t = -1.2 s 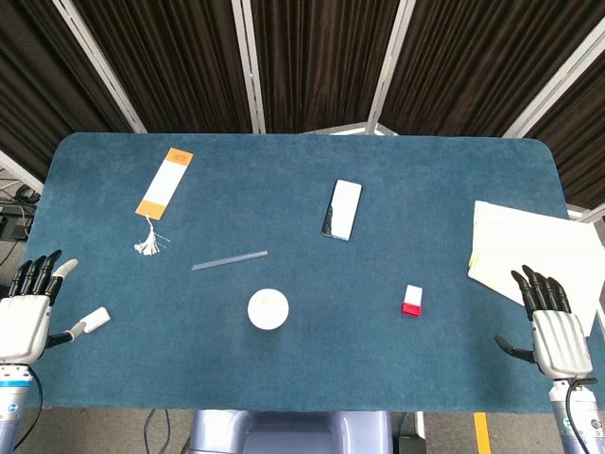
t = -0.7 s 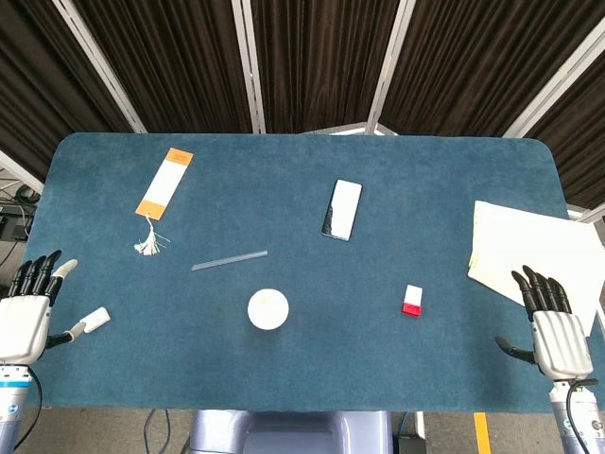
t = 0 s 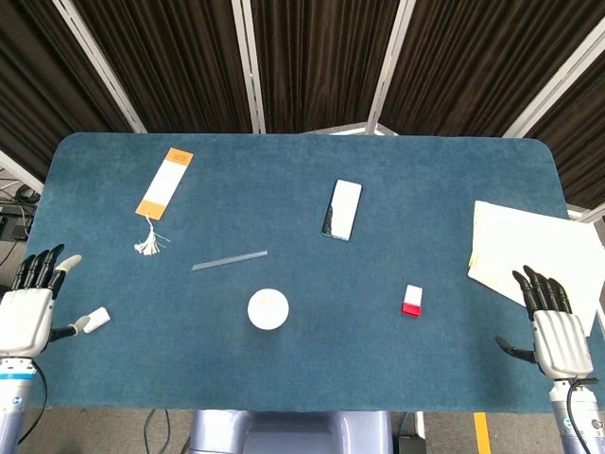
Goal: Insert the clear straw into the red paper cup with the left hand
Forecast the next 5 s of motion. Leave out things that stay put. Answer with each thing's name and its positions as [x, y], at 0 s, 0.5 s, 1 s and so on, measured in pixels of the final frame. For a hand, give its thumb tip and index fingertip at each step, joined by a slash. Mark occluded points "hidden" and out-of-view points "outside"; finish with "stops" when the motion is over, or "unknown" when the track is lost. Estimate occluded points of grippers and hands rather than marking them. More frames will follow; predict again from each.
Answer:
clear straw: [230, 260] [230, 260] [230, 260] [230, 260] [230, 260] [230, 260] [230, 261] [230, 260] [234, 252] [240, 239] [269, 276]
left robot hand: [88, 318]/[80, 256] [120, 284]/[118, 253] [174, 263]/[173, 240] [207, 261]/[206, 242] [222, 263]/[222, 248] [229, 263]/[230, 252] [232, 264]/[233, 255] [231, 263]/[232, 256] [234, 256]/[235, 249] [239, 244]/[241, 236] [267, 280]/[270, 272]

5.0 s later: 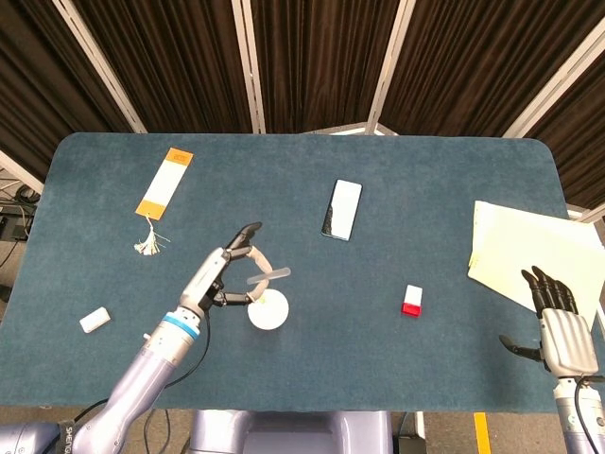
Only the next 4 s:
clear straw: [269, 276] [269, 286] [270, 286] [275, 287] [276, 288] [275, 289] [269, 291] [262, 292] [262, 292]
left robot hand: [267, 280]/[270, 272] [266, 291]/[270, 283] [266, 292]/[271, 284] [271, 293]/[275, 285] [272, 293]/[276, 285] [271, 294]/[275, 286] [267, 295]/[272, 278] [262, 297]/[268, 268] [176, 288]/[181, 236]

